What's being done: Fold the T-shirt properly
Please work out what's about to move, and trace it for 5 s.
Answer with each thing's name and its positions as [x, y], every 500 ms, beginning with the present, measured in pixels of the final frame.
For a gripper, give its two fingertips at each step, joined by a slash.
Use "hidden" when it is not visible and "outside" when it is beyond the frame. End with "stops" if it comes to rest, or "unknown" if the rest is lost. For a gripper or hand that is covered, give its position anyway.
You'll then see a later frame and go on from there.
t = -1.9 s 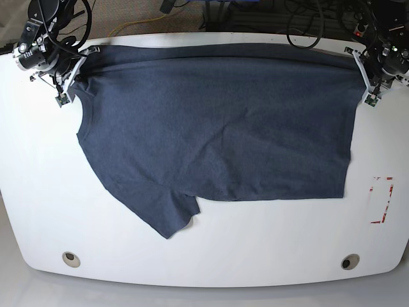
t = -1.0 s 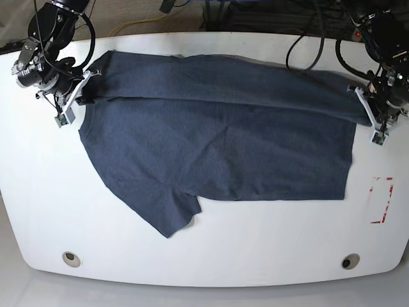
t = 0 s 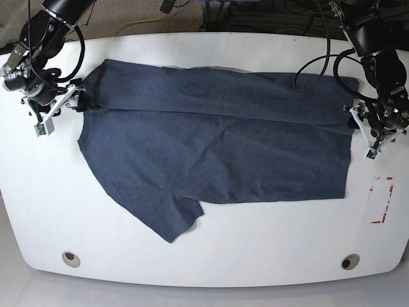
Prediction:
navy blue T-shirt: [215, 138] [214, 138] [213, 138] [212, 138] [211, 140] [210, 143] [211, 146] [212, 150] [217, 148] stops
robot's left gripper: [371, 137]/[353, 131] [375, 127]/[357, 118] [345, 114]/[328, 105] [343, 117]/[325, 109] [342, 114]/[325, 106] [345, 115]/[328, 106] [346, 114]/[329, 105] [347, 114]/[329, 105] [358, 120]/[340, 113] [366, 123]/[347, 118] [362, 127]/[343, 122]
robot's right gripper: [82, 108]/[60, 111] [92, 78]/[72, 79] [116, 71]/[98, 71] [116, 67]/[116, 67] [100, 76]/[100, 76] [96, 105]/[95, 106] [107, 137]/[106, 137] [109, 142]/[101, 142] [89, 121]/[72, 123] [90, 106]/[72, 107] [100, 103]/[80, 108]

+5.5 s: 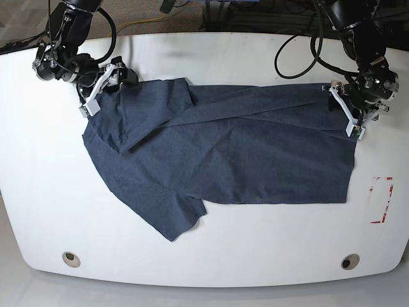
robot's left gripper: [352, 119]/[333, 113] [353, 119]/[334, 113] [353, 118]/[334, 113] [356, 114]/[337, 108] [357, 115]/[338, 109] [356, 129]/[335, 122] [356, 110]/[337, 103] [349, 107]/[332, 101] [346, 95]/[339, 93] [361, 103]/[345, 97] [370, 98]/[348, 92]
robot's right gripper: [134, 85]/[118, 89] [134, 93]/[132, 94] [124, 124]/[124, 124] [112, 136]/[111, 136] [97, 119]/[81, 121] [78, 119]/[56, 124] [85, 110]/[65, 111] [93, 112]/[73, 113] [87, 110]/[85, 110] stops

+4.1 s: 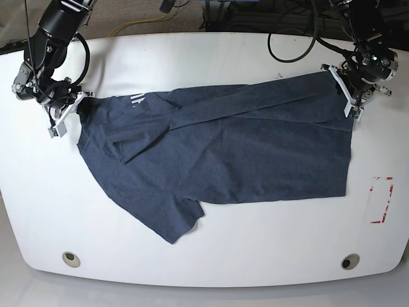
robot's left gripper: [349, 99]/[341, 97] [371, 100]/[349, 94] [365, 93]/[344, 87] [355, 90]/[334, 83] [348, 92]/[345, 91] [356, 117]/[353, 116] [368, 155]/[365, 154] [372, 152]/[362, 149] [391, 154]/[369, 148] [393, 149]/[371, 144] [384, 160]/[363, 158]

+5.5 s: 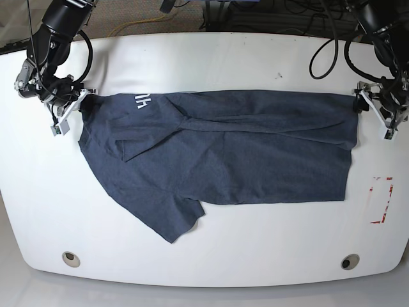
navy blue T-shirt: [215, 153] [215, 153] [215, 153] [215, 153] [215, 153] [215, 153] [215, 153] [215, 153] [216, 147] [217, 132] [214, 118]
robot's left gripper: [378, 116]/[356, 111] [359, 113]/[339, 107] [360, 112]/[339, 108] [356, 112]/[344, 109] [358, 127]/[354, 126] [369, 147]/[365, 146] [384, 137]/[362, 133] [363, 129]/[342, 124] [348, 128]/[341, 126] [351, 103]/[347, 101] [360, 86]/[353, 84]
robot's right gripper: [89, 109]/[88, 109] [89, 106]/[88, 106] [91, 105]/[90, 105] [91, 105]/[90, 105] [91, 105]/[90, 105] [92, 105]/[90, 105] [92, 105]/[90, 105] [92, 105]/[90, 105] [92, 106]/[91, 106] [93, 96]/[91, 96] [82, 64]/[80, 64]

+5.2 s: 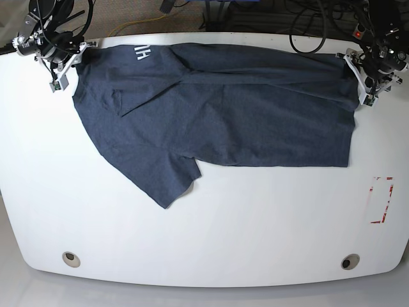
robot's left gripper: [366, 89]/[348, 82] [378, 114]/[357, 107] [378, 152]/[356, 146] [366, 167]/[346, 164] [366, 172]/[346, 171] [365, 172]/[343, 172] [354, 166]/[333, 166] [344, 170]/[331, 170] [340, 177]/[338, 176] [349, 176]/[347, 175] [350, 147]/[348, 147]
robot's right gripper: [87, 63]/[77, 64] [87, 91]/[62, 95] [93, 136]/[71, 138] [112, 170]/[93, 170] [140, 173]/[122, 174] [137, 169]/[134, 169] [137, 168]/[135, 169] [137, 168]/[135, 169] [135, 183]/[135, 183] [107, 183]/[106, 183] [99, 142]/[98, 143]

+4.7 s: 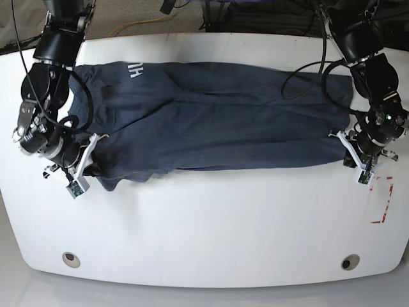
navy blue T-shirt: [210, 119] [208, 109] [207, 102] [205, 101] [204, 101] [204, 101] [204, 101] [204, 102] [206, 102] [209, 101] [214, 96]
robot's left gripper: [350, 167]/[348, 167] [349, 136]/[347, 135] [349, 124]/[343, 121] [348, 145]/[327, 136] [351, 137]/[330, 127] [340, 130]/[320, 120] [336, 132]/[317, 122] [330, 138]/[324, 134] [328, 138]/[326, 137] [340, 145]/[337, 144] [358, 124]/[355, 123]
robot's right gripper: [99, 171]/[99, 172] [98, 124]/[98, 125] [99, 99]/[99, 100] [100, 99]/[98, 100] [103, 99]/[102, 100] [107, 99]/[106, 99] stops

